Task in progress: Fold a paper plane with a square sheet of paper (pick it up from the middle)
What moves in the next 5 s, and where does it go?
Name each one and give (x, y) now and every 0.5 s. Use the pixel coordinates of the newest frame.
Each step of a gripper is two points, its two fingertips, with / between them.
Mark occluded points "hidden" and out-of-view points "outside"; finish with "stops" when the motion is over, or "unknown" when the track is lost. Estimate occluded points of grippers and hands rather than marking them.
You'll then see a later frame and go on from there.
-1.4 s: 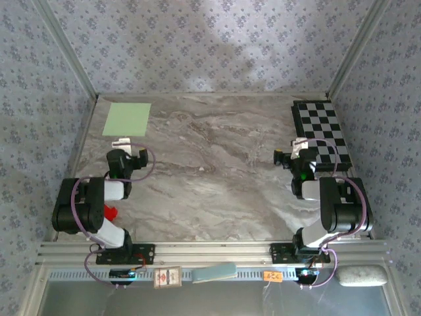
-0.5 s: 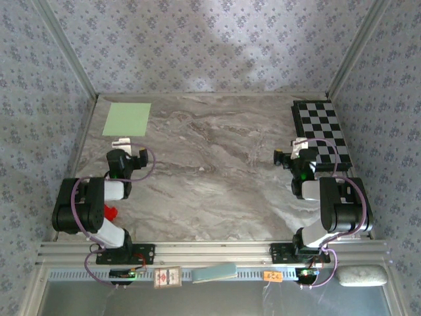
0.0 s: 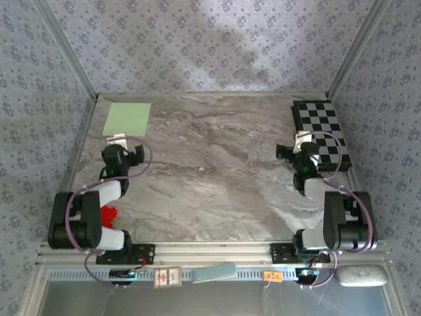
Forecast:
light green paper sheet: (127, 119) (127, 119) (127, 119) (131, 121) (153, 134) (187, 159) (191, 163) (192, 165) (198, 174) stops
robot's left gripper: (113, 150)/(136, 146) (113, 124)/(134, 115) (130, 128)/(145, 117) (135, 133)/(149, 123) (163, 146)/(179, 139) (196, 179)/(213, 172) (182, 159)/(201, 153) (182, 170)/(200, 166) (190, 182)/(209, 174) (187, 171)/(209, 170) (188, 174)/(209, 175)
robot's right gripper: (282, 144)/(306, 145) (273, 121)/(294, 129) (247, 134)/(264, 141) (239, 137)/(257, 144) (239, 138)/(256, 145) (240, 138)/(257, 146) (230, 146)/(245, 153) (228, 144)/(244, 151) (228, 145)/(244, 152) (233, 146)/(250, 154) (234, 145)/(252, 152)

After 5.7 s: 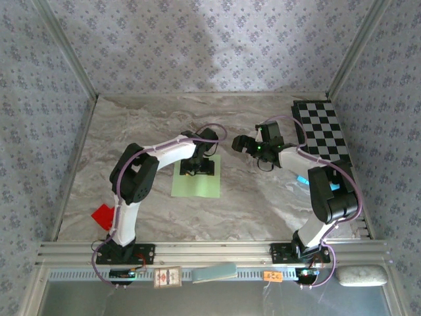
light green paper sheet: (196, 176) (197, 175) (208, 166) (211, 164) (209, 168) stops
robot's left gripper: (189, 175)/(207, 175) (192, 175)/(205, 175) (208, 161)/(212, 159) (207, 164)/(210, 162) (202, 169)/(206, 167) (202, 170)/(205, 168) (194, 171)/(202, 167) (193, 174)/(201, 169) stops
robot's right gripper: (235, 145)/(253, 152) (236, 144)/(253, 152) (234, 143)/(250, 151) (226, 146)/(238, 152) (217, 160)/(220, 162) (214, 166)/(216, 167) (214, 166)/(216, 167) (213, 166)/(216, 167) (227, 153)/(232, 156) (236, 158)/(242, 161) (235, 158)/(241, 161)

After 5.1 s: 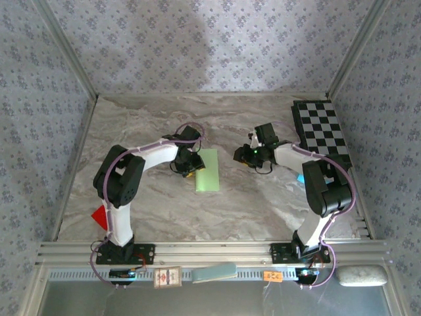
robot's left gripper: (192, 176)/(201, 172) (192, 177)/(201, 173) (192, 177)/(201, 173) (192, 177)/(201, 173) (192, 172)/(203, 168) (204, 164)/(210, 162) (206, 171)/(209, 170) (205, 173)/(207, 173) (194, 174)/(196, 173) (204, 166)/(206, 165) (195, 165)/(196, 164)
robot's right gripper: (234, 159)/(240, 162) (225, 162)/(230, 164) (214, 166)/(217, 167) (212, 169)/(215, 170) (215, 170)/(216, 171) stops

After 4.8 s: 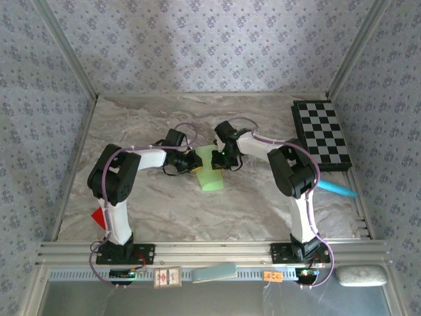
robot's left gripper: (200, 167)/(201, 166) (202, 162)/(204, 162) (198, 159)/(200, 158) (190, 147)/(191, 146) (199, 149)/(201, 148) (194, 151)/(196, 150) (193, 148)/(194, 147) (204, 171)/(205, 170) (202, 175)/(203, 174) (195, 173)/(197, 172) (204, 178)/(205, 177)

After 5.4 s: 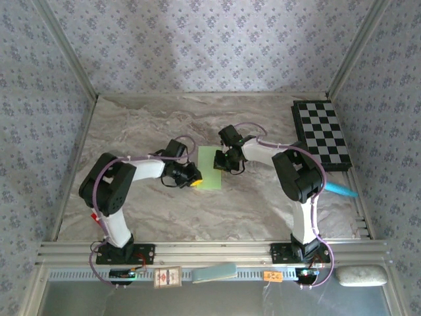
robot's left gripper: (200, 182)/(201, 181) (201, 177)/(202, 176) (201, 185)/(202, 184) (190, 181)/(193, 179) (199, 165)/(203, 162) (204, 160)/(207, 157) stops
robot's right gripper: (218, 169)/(220, 169) (218, 169)/(220, 169) (218, 169)/(220, 169) (218, 167)/(220, 168) (215, 153)/(222, 154) (226, 159)/(241, 163) (225, 161)/(237, 166) (224, 175)/(234, 180) (222, 183)/(231, 187) (221, 181)/(229, 185) (221, 179)/(227, 183)

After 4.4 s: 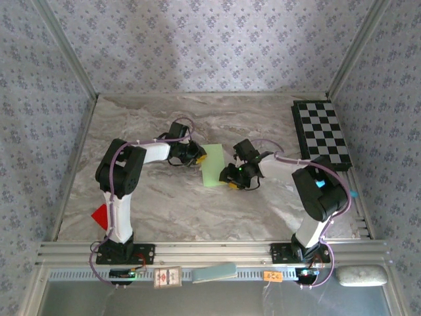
robot's right gripper: (221, 181)/(229, 185) (221, 180)/(227, 183) (216, 175)/(224, 178) (216, 169)/(222, 173) (220, 175)/(223, 178) (223, 177)/(223, 177) (226, 181)/(226, 181) (224, 177)/(224, 177) (218, 174)/(218, 174) (212, 172)/(212, 172) (212, 172)/(213, 172)

